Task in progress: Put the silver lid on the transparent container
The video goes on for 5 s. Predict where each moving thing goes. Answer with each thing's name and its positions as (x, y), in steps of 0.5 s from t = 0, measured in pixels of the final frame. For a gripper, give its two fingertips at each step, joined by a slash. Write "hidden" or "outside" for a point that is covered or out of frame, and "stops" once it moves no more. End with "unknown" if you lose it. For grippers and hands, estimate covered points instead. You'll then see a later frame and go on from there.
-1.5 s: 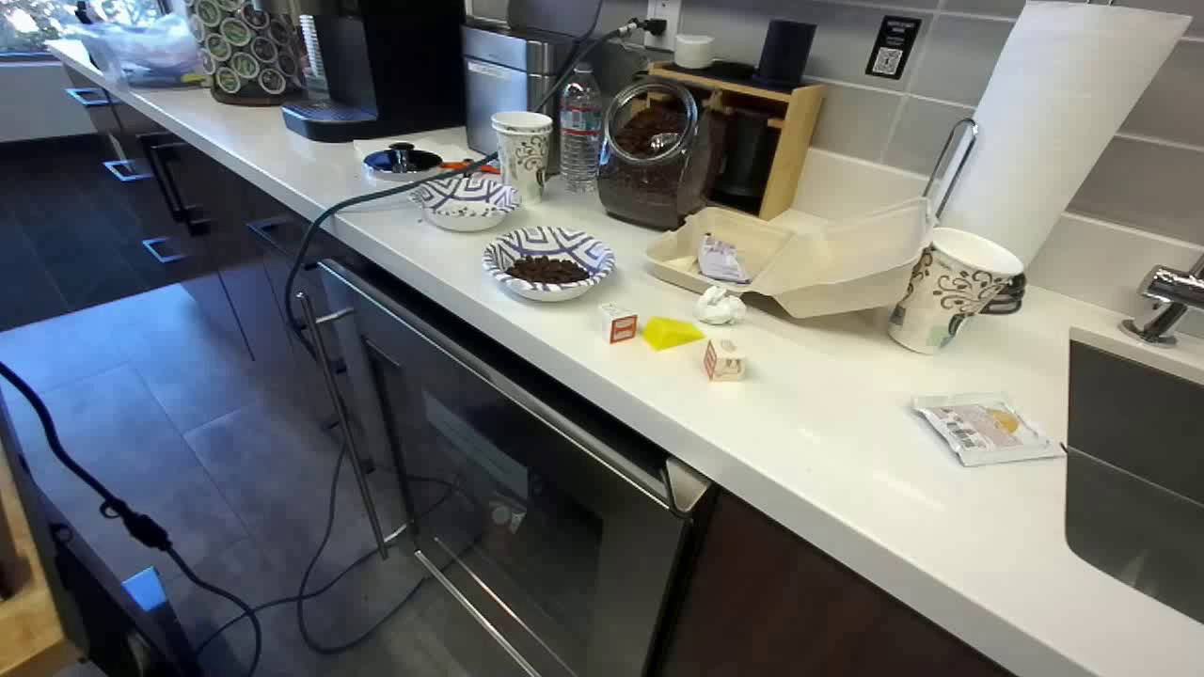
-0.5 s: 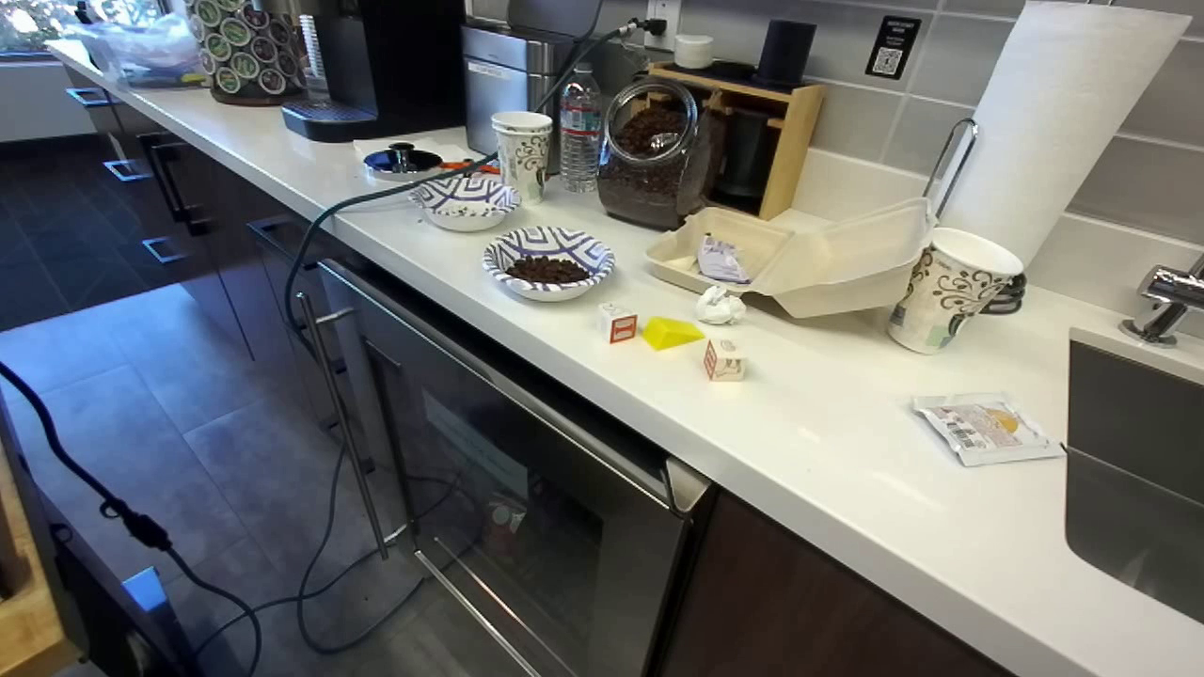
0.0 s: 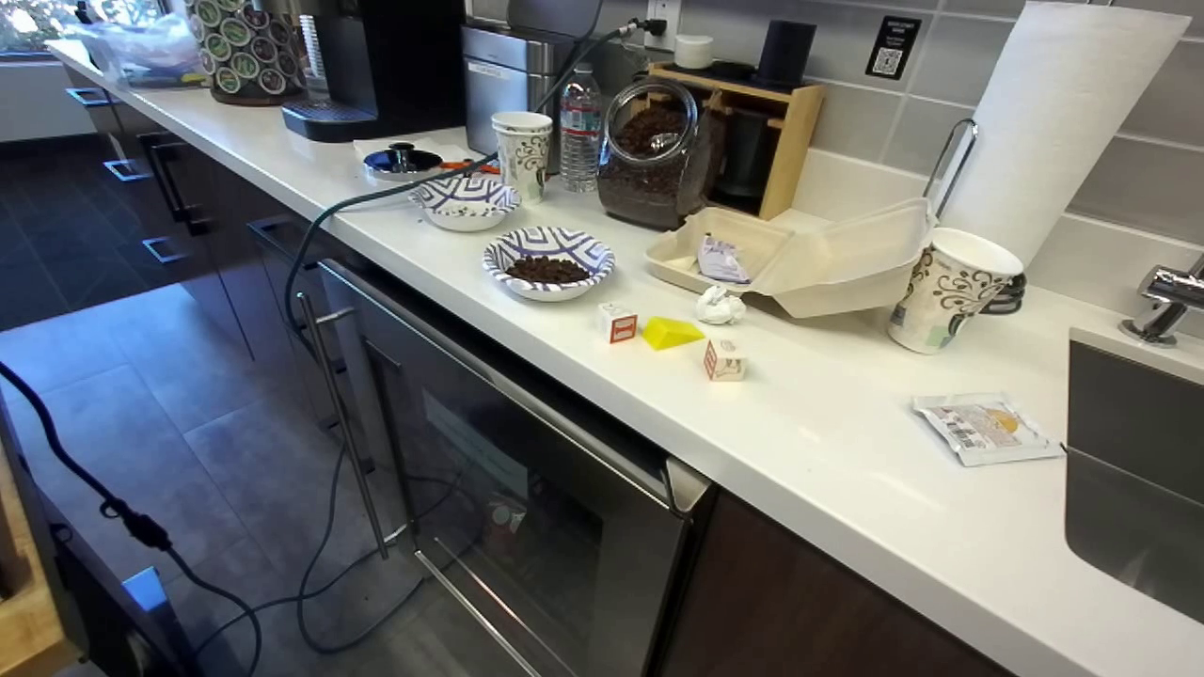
silver lid with black knob: (403, 164) (403, 164) (403, 164) (403, 164) (403, 164) (403, 164) (403, 164) (402, 163) (395, 149) (392, 90) (396, 42)
black robot gripper: outside outside (325, 98)/(376, 88) (339, 110)/(388, 101) (354, 124)/(401, 115) (370, 138)/(414, 129) (382, 153)/(417, 146) (396, 157)/(412, 151) (389, 141)/(406, 136) (384, 86)/(401, 80) (387, 40)/(403, 34)

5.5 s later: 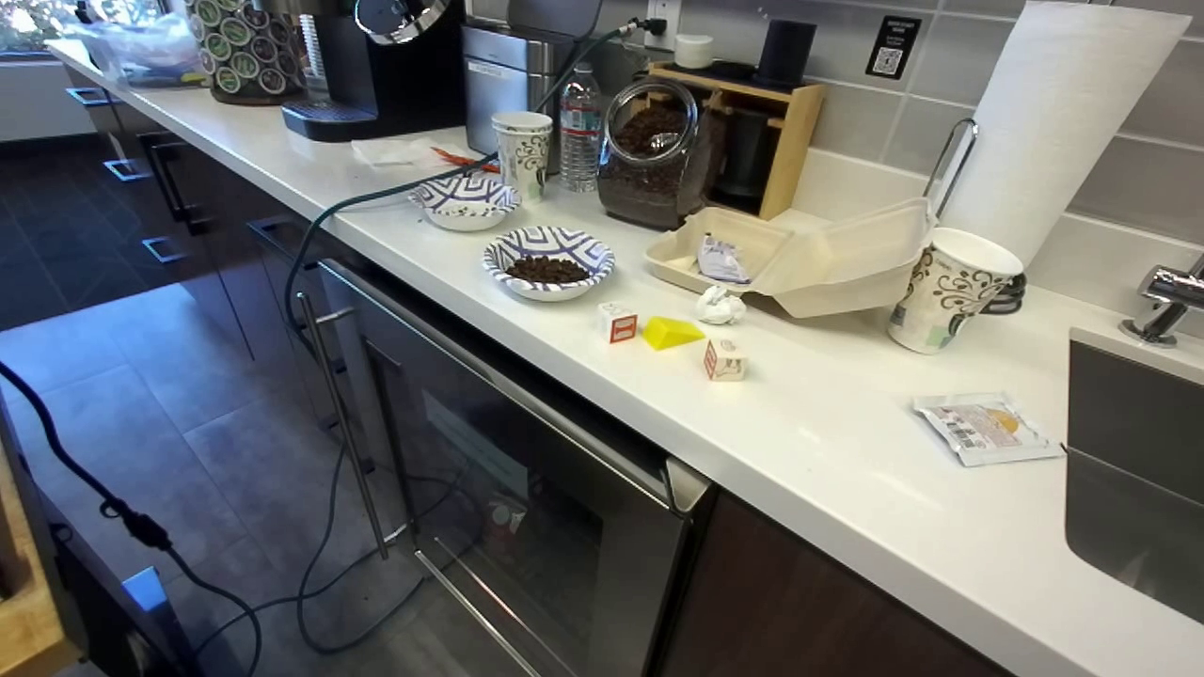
silver lid with black knob: (403, 9) (454, 2) (519, 2) (544, 19) (582, 43) (598, 72) (629, 111) (635, 103) stops
black robot gripper: (393, 9)/(410, 4) outside outside (535, 21)/(554, 15) (573, 51)/(591, 44) (589, 83)/(607, 76) (622, 126)/(641, 118) stops

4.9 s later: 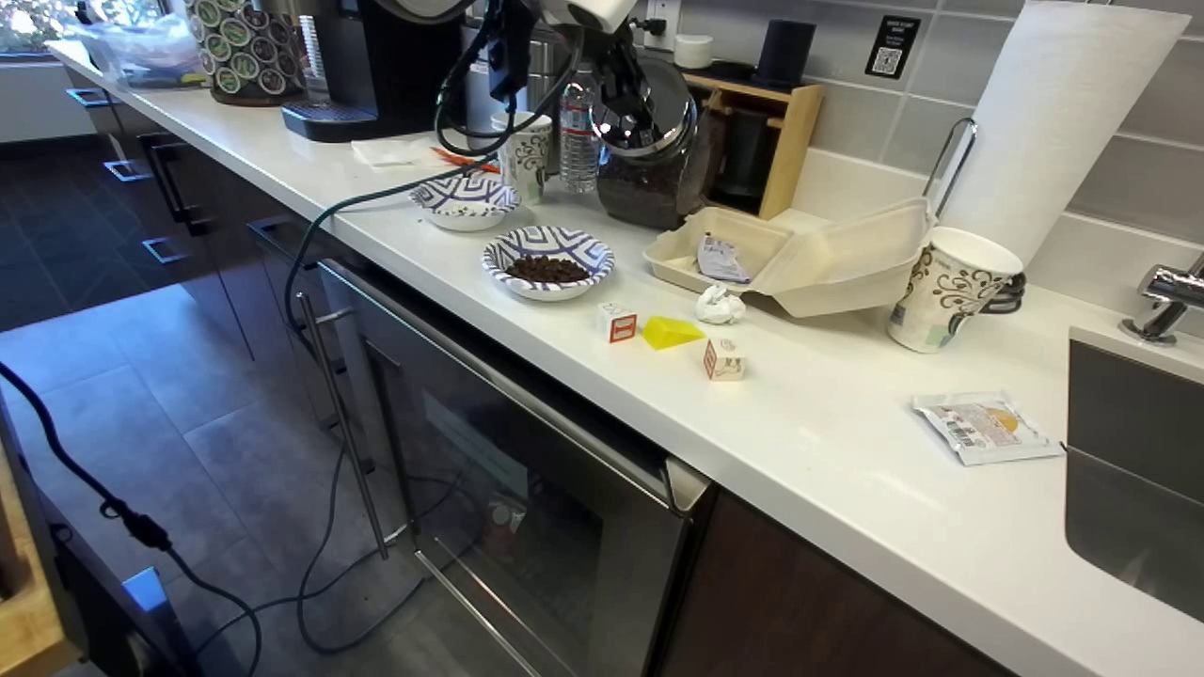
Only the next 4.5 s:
black robot gripper: (630, 122)/(649, 115) (630, 122)/(649, 115) (634, 126)/(653, 118) (638, 129)/(657, 122) (641, 132)/(660, 125) (640, 134)/(659, 126) (639, 135)/(657, 127) (629, 132)/(648, 124) (603, 128)/(633, 116) (575, 102)/(615, 83)

